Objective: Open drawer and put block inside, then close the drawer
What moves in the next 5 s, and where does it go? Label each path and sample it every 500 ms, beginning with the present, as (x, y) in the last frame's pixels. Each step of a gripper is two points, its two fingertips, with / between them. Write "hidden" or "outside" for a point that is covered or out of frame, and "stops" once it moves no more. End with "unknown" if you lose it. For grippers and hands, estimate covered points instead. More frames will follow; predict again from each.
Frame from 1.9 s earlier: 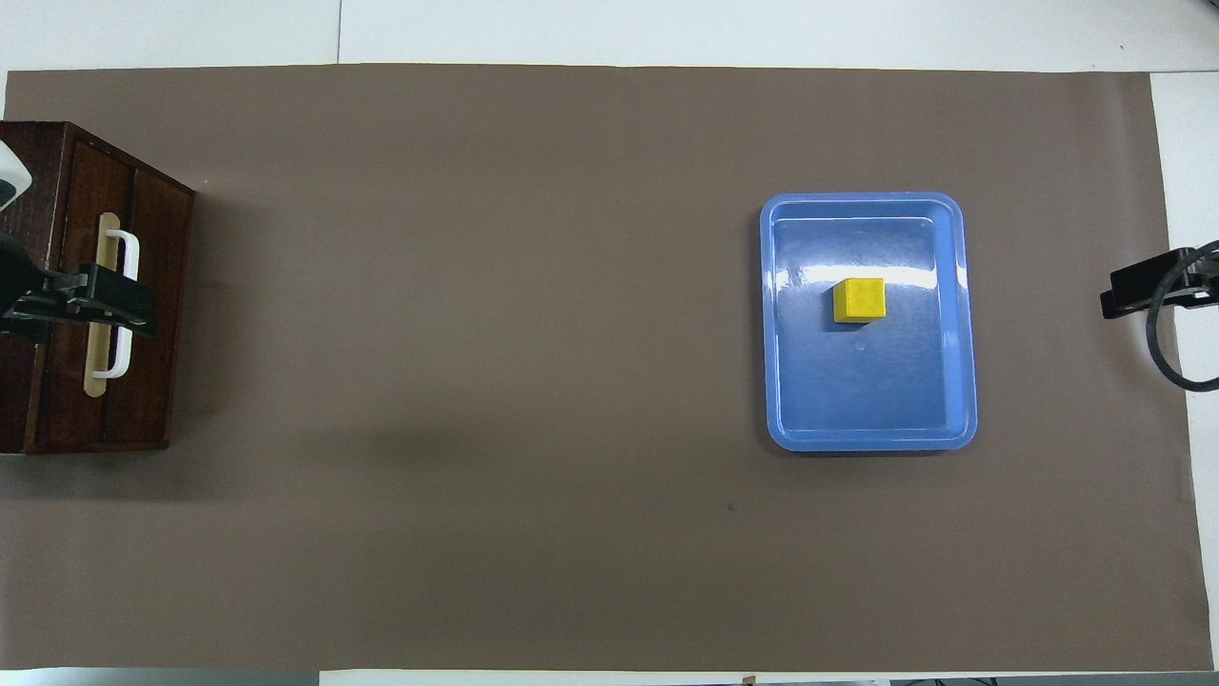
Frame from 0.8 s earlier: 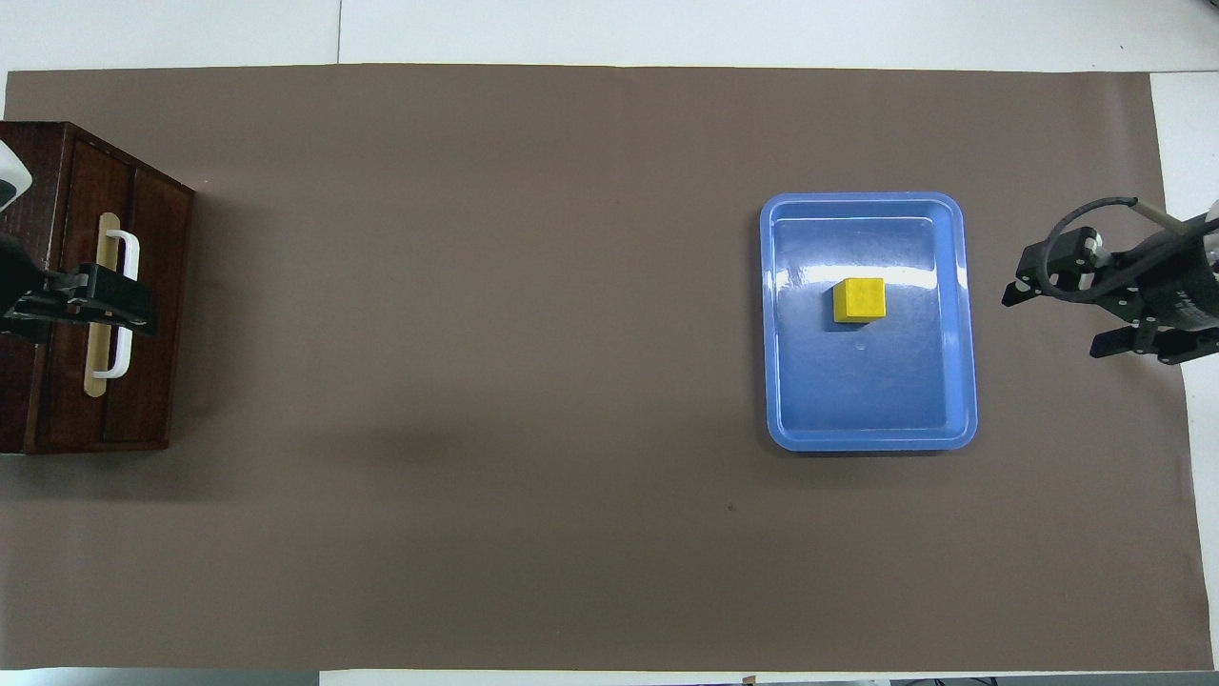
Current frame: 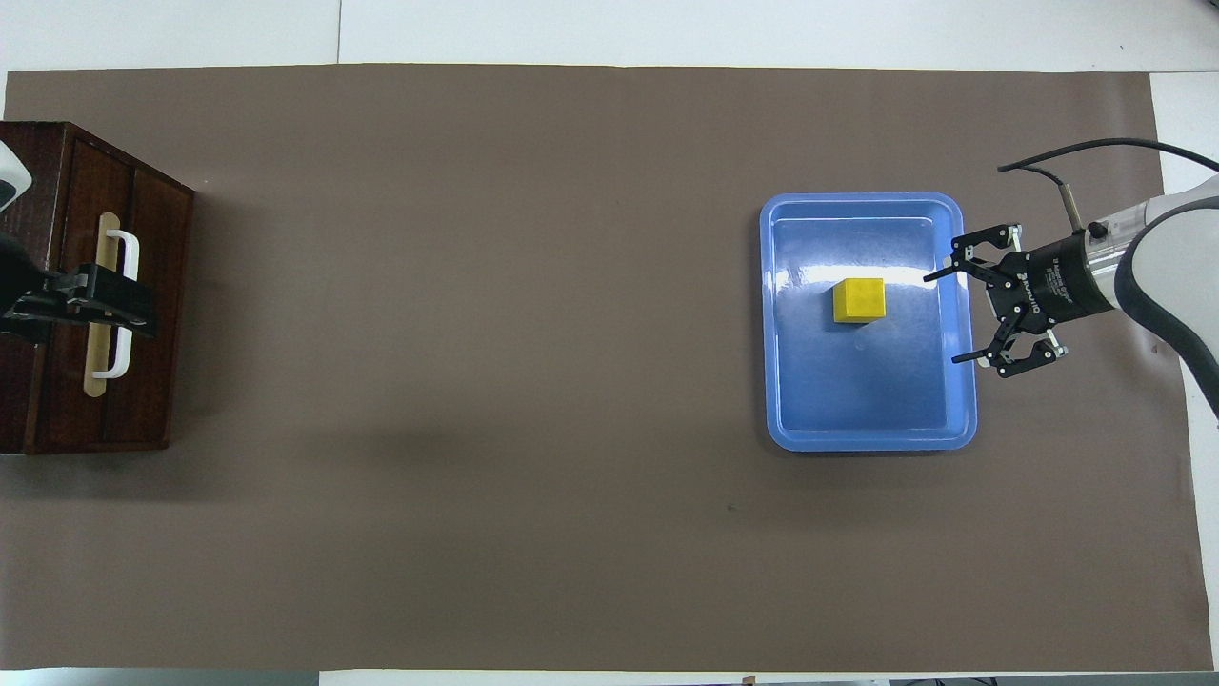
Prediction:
yellow block: (859, 299) (859, 299) (859, 299) (859, 299) (859, 299) (858, 301) (842, 285) (749, 241) (626, 255) (585, 268) (567, 274)
robot's right gripper: (955, 354)/(927, 281) (912, 340)/(898, 272) (894, 325)/(886, 257) (875, 333)/(865, 267) (872, 332)/(863, 271) (865, 322)/(859, 284) (855, 301)/(847, 261) (751, 260)/(742, 213) (621, 280)/(614, 231) (582, 296)/(576, 247) (578, 297)/(573, 247)

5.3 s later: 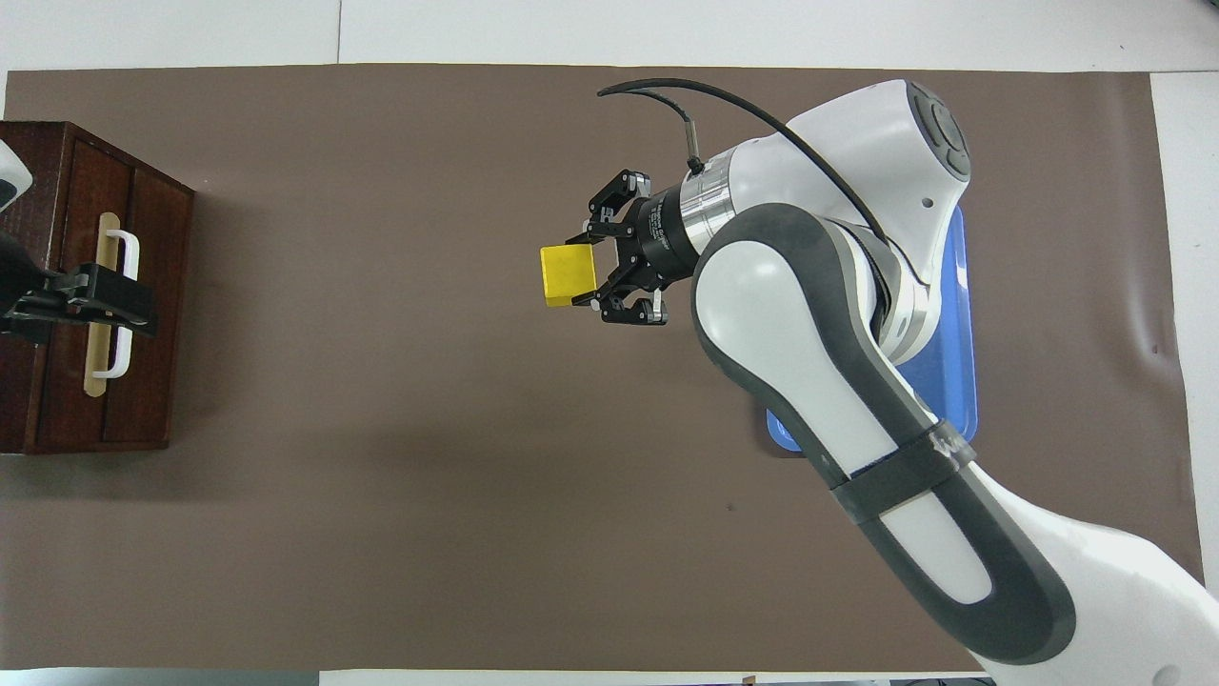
wooden drawer with white handle: (88, 292) (88, 292) (88, 292) (88, 292) (89, 292) (95, 292) (128, 292) (153, 289) stops
robot's left gripper: (145, 323)/(41, 330) (185, 296)/(81, 286) (190, 268)/(91, 247) (196, 289)/(105, 274) (202, 297)/(114, 282) (227, 291)/(141, 280) (308, 288)/(226, 281) (357, 289)/(277, 286) (363, 285)/(277, 295) (370, 239)/(318, 312) (435, 245)/(427, 334)

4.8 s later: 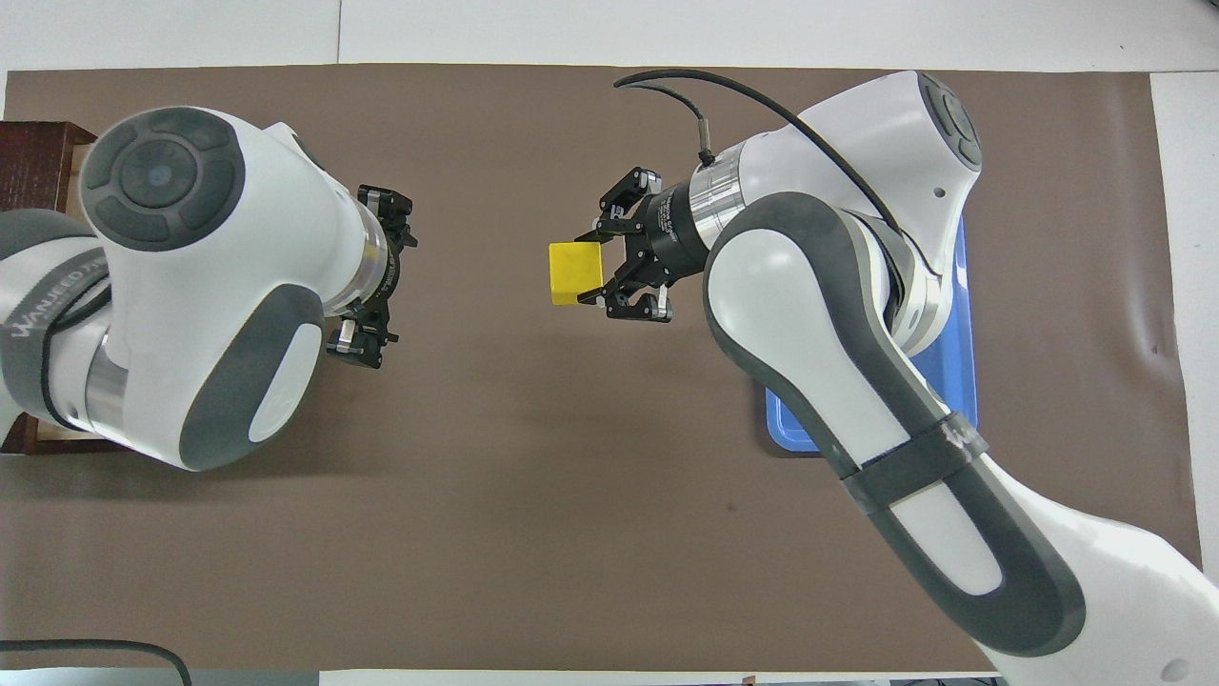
yellow block: (575, 272) (535, 294) (536, 291) (533, 292) (523, 292) (383, 266) (139, 256) (162, 304) (172, 313) hidden (53, 320)
wooden drawer with white handle: (160, 288) (160, 288) (160, 288) (160, 288) (160, 288) (160, 288) (160, 288) (160, 288) (160, 288) (160, 288) (125, 288)
robot's left gripper: (404, 242)/(386, 330) (467, 223)/(473, 310) (518, 259)/(524, 344) (515, 274)/(521, 324) (515, 274)/(520, 323) (399, 247)/(405, 299) (120, 229)/(116, 282) (170, 281)/(166, 326) (145, 233)/(137, 321) (282, 253)/(283, 333) (193, 242)/(193, 321)
robot's right gripper: (583, 296)/(580, 247) (544, 318)/(539, 268) (543, 314)/(538, 264) (540, 319)/(533, 269) (540, 320)/(534, 268) (561, 321)/(552, 234) (671, 280)/(656, 188) (835, 288)/(775, 220) (1013, 268)/(921, 259) (1157, 307)/(1049, 322) (1160, 329)/(1056, 340)

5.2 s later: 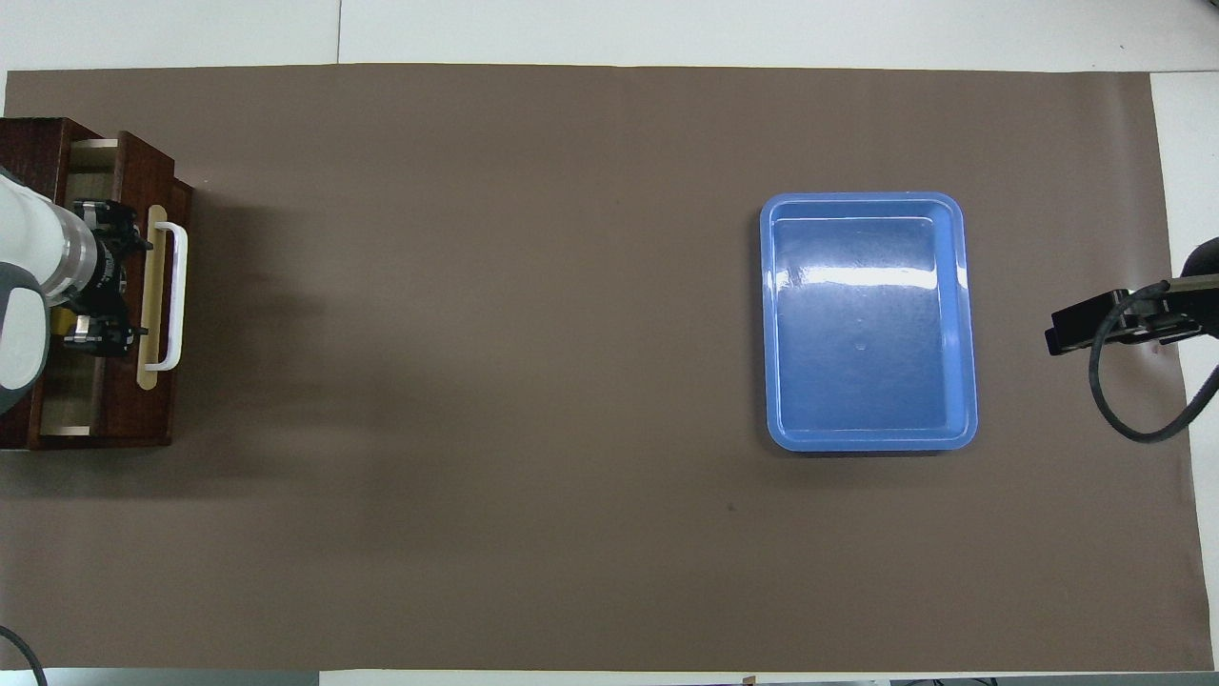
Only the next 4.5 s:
robot's left gripper: (135, 245)/(133, 324) (93, 244)/(89, 324) (80, 248)/(74, 328) (101, 250)/(47, 338) (145, 324)/(30, 363) (160, 337)/(41, 352) (144, 344)/(24, 355) (167, 367)/(61, 376) (160, 353)/(52, 361) (173, 324)/(68, 330)

